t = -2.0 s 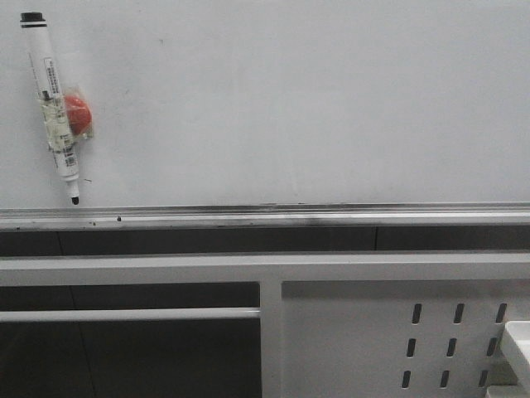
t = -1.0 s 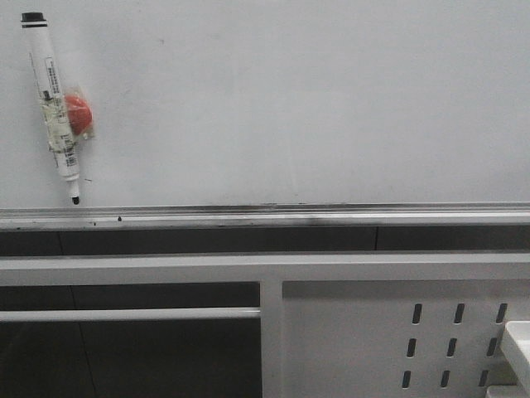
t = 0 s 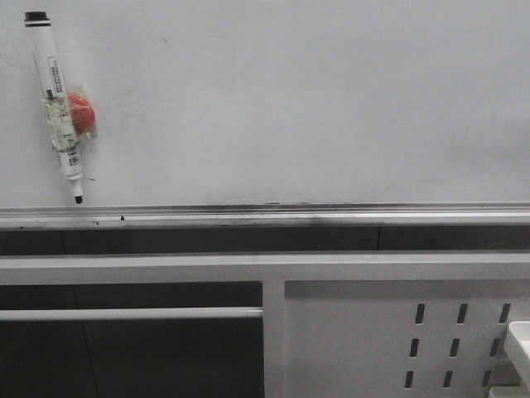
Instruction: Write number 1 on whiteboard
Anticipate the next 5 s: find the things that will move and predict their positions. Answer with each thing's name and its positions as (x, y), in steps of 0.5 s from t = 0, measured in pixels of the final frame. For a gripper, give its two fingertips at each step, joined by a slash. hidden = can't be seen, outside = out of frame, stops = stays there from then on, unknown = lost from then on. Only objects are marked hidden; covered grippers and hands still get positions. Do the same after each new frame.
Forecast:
left gripper: outside outside outside outside outside (33, 198)/(13, 194) (68, 182)/(42, 177) (93, 165)/(68, 162) (110, 176)/(83, 171) (111, 178)/(85, 173) (102, 173)/(81, 169)

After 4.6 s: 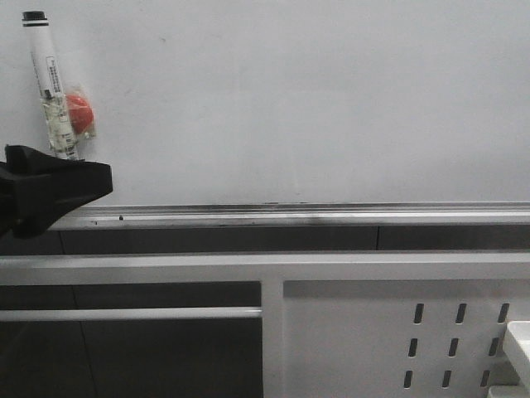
white marker with taped red magnet: (56, 108) (50, 107) (56, 104) (114, 88) (161, 80) (169, 108) (189, 156) (192, 158) (194, 154) (195, 145) (190, 131)
left gripper: (111, 178)/(84, 173) (100, 172)/(80, 168) (99, 168)/(84, 163) (136, 176)/(124, 163) (163, 185)/(153, 166) (152, 199)/(139, 182) (160, 240)/(147, 217) (170, 243)/(158, 222) (173, 237)/(161, 218) (171, 219)/(158, 200) (142, 153)/(126, 136)
right gripper: outside outside outside outside outside (331, 83)/(344, 90) (219, 75)/(237, 85) (199, 106)/(216, 113) (207, 106)/(218, 111) (207, 100)/(218, 105) (202, 83)/(213, 88)

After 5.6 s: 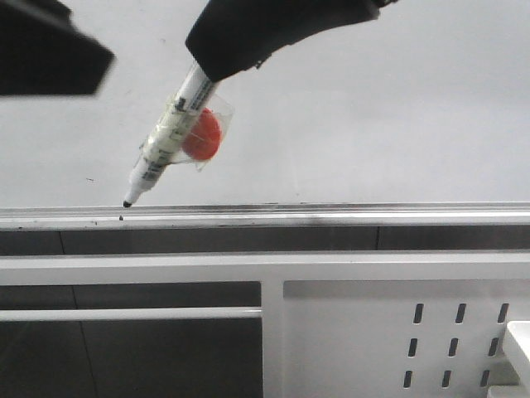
white marker with taped red magnet: (184, 113) (180, 79) (182, 75) (181, 44) (181, 45) (210, 32) (238, 20) (364, 52) (401, 29) (397, 0) (393, 0)
right gripper: (197, 62)/(208, 68) (195, 23)/(206, 31) (197, 21)/(209, 28) (197, 0)/(208, 0) (197, 0)/(208, 0) outside outside (435, 8)/(431, 13) outside outside outside

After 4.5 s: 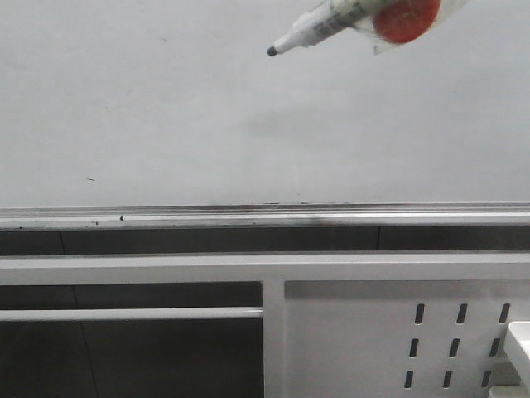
white marker with taped red magnet: (397, 0) (393, 0) (388, 0) (380, 0) (358, 24) (342, 80) (325, 99) (289, 85) (196, 87) (121, 52) (106, 44)
left gripper: outside outside outside outside outside outside outside outside outside (49, 161)/(51, 115) (85, 170)/(85, 132)
right gripper: outside outside outside outside outside (367, 34)/(374, 40) (351, 45)/(358, 51) (318, 9)/(327, 16) (248, 29)/(261, 36) outside outside

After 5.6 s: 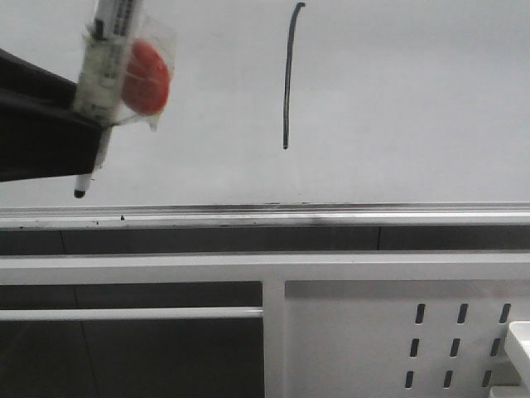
white marker with taped red magnet: (114, 51) (119, 75) (124, 98) (122, 93) (119, 87) (85, 78) (75, 74) (96, 84) (140, 122) (141, 98) (140, 98)
left gripper: (96, 151)/(96, 116) (112, 193)/(111, 156) (128, 235)/(125, 196) (129, 228)/(128, 195) (131, 220)/(130, 194) (111, 187)/(100, 174) (113, 160)/(96, 155) (137, 155)/(120, 151) (174, 187)/(157, 182) (177, 158)/(162, 154) (177, 157)/(159, 154)
right gripper: outside outside (116, 28)/(134, 33) (76, 18)/(139, 18) (37, 9)/(144, 3) outside outside outside outside outside outside

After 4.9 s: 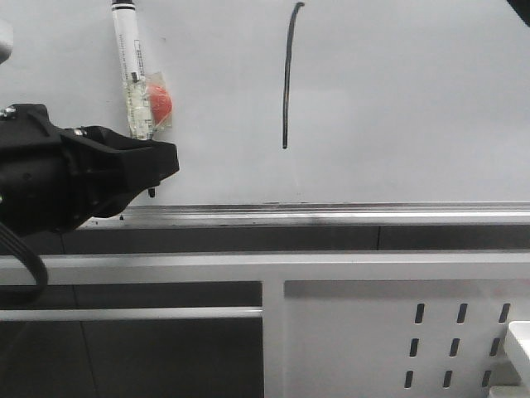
left gripper: (176, 158)/(161, 154) (179, 158)/(153, 155) (174, 171)/(148, 166) (147, 176)/(120, 171) (129, 155)/(97, 149) (112, 133)/(75, 128) outside outside outside outside outside

